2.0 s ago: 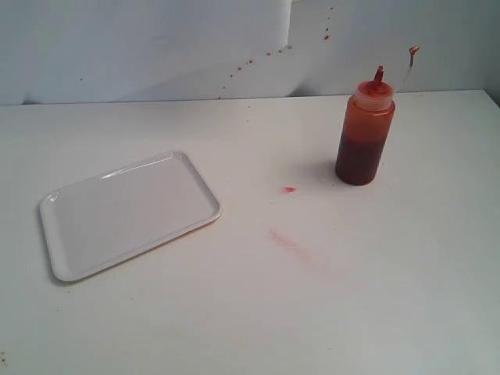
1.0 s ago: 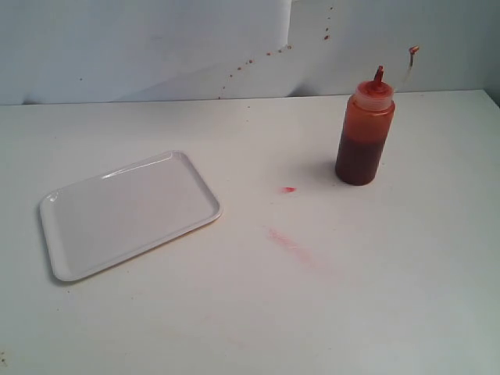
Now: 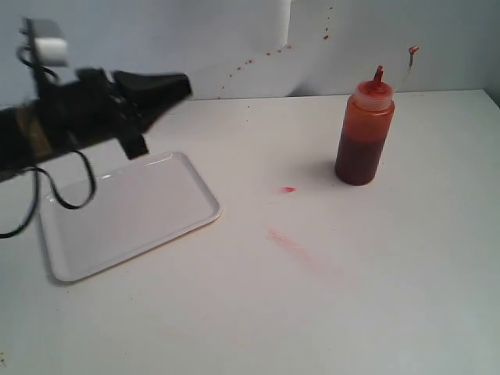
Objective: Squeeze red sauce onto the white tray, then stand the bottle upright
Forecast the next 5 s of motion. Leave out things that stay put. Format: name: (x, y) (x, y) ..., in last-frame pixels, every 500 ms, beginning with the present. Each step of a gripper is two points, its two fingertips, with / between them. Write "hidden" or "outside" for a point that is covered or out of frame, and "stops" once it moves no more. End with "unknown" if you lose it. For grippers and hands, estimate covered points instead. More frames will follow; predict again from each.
red sauce squeeze bottle: (364, 132) (364, 132) (364, 132) (364, 132) (364, 132) (364, 132) (364, 132) (363, 127) (361, 118) (379, 75) (403, 24)
robot's left gripper: (192, 85)/(193, 86) (301, 141)/(301, 141) (300, 142)/(330, 167) (305, 135)/(345, 160) (316, 142)/(361, 165) (335, 146)/(381, 171) (341, 144)/(387, 169) (347, 143)/(378, 162) (346, 139)/(377, 156) (380, 97)/(414, 116) (407, 34)/(442, 55)

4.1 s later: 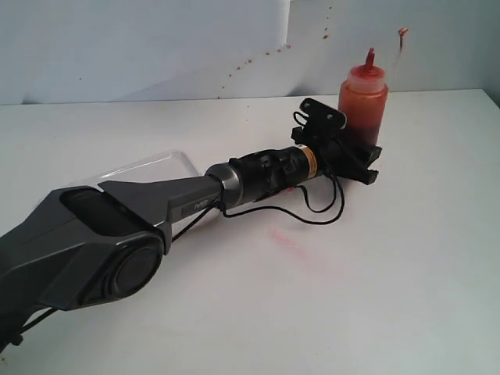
red sauce squeeze bottle: (360, 116) (384, 65) (408, 14) (296, 25) (78, 14) (47, 17) (32, 46) (25, 62) (22, 91) (21, 92) (26, 98)
robot's left gripper: (348, 133)/(380, 149) (391, 87)/(425, 107) (397, 24)/(431, 43) (279, 39)/(311, 66) (73, 35)/(113, 64) (22, 23)/(64, 61) (3, 43)/(37, 91) outside outside outside (1, 47)/outside
robot's right gripper: outside outside outside outside outside outside outside outside outside (325, 42)/(325, 42) (162, 148)/(195, 91)

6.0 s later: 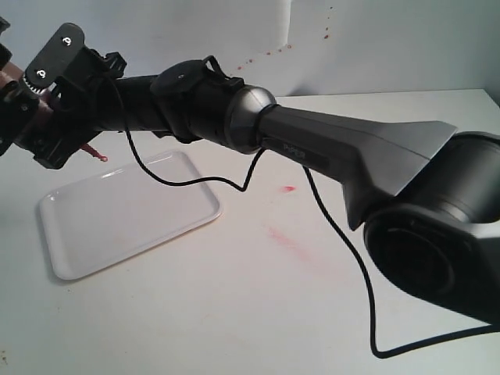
robot's left gripper: (4, 48)/outside (5, 49)/outside (5, 49)/outside (5, 49)/outside (4, 49)/outside (4, 49)/outside (6, 50)/outside (6, 50)/outside (5, 50)/outside (6, 50)/outside outside
robot's right gripper: (14, 138)/(60, 79) (13, 142)/(58, 89) (23, 129)/(53, 94) (24, 129)/(55, 94) (22, 132)/(72, 78) (15, 137)/(66, 83) (18, 132)/(50, 99) (18, 132)/(50, 99) (6, 140)/(58, 86) (97, 147)/(128, 112) (212, 162)/(212, 162)

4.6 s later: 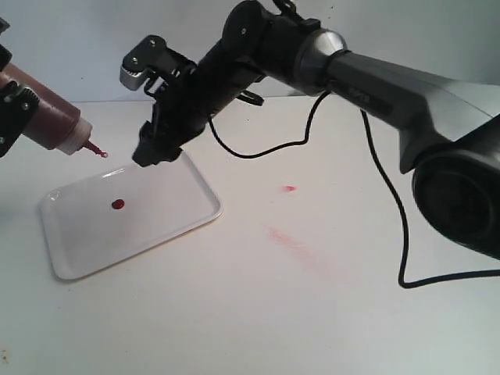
red sauce squeeze bottle: (31, 106) (29, 107) (35, 61) (40, 24) (50, 25) (76, 48) (107, 77) (107, 85) (138, 90) (254, 73) (308, 99)
robot's left gripper: (3, 51)/outside outside outside outside/(32, 66) outside/(41, 52) (78, 83)/(108, 109) (114, 105)/(135, 126) (116, 108)/(137, 128) (114, 112)/(143, 144) (119, 119)/(145, 156) (119, 120)/(145, 157)
robot's right gripper: (137, 161)/(156, 136) (209, 165)/(209, 165) (135, 152)/(135, 152) (118, 101)/(119, 102) (113, 62)/(129, 63) (86, 74)/(106, 47) (68, 75)/(89, 55) (66, 78)/(87, 58) (91, 88)/(108, 67) (226, 81)/(234, 58) (292, 108)/(301, 91)

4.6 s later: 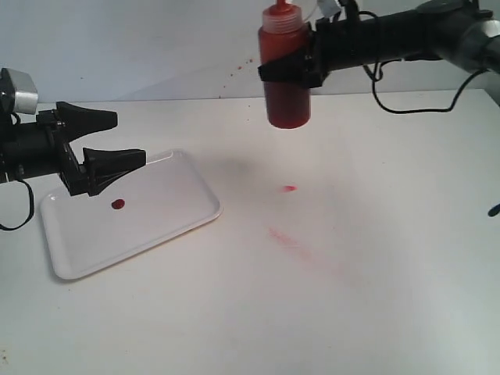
red sauce squeeze bottle: (285, 69) (317, 109) (328, 112) (335, 111) (337, 116) (341, 116) (352, 117) (357, 122) stops
robot's right gripper: (259, 73)/(268, 52) (295, 119)/(303, 101) (311, 115)/(319, 97) (313, 120)/(321, 103) (309, 122)/(322, 102) (317, 119)/(332, 102) (329, 112)/(346, 102) (334, 70)/(354, 65) outside outside outside

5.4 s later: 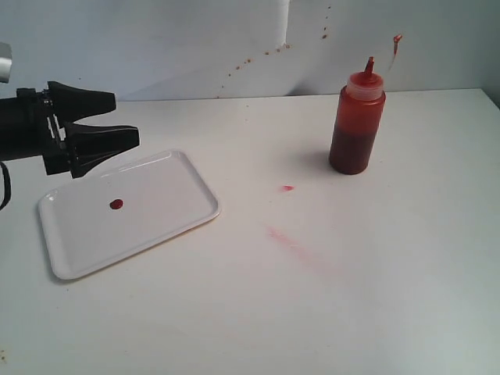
robot's left gripper: (117, 102)/(139, 135) (130, 107)/(131, 109) (111, 82)/(111, 82) outside (47, 8)/(47, 8) outside outside outside outside stops

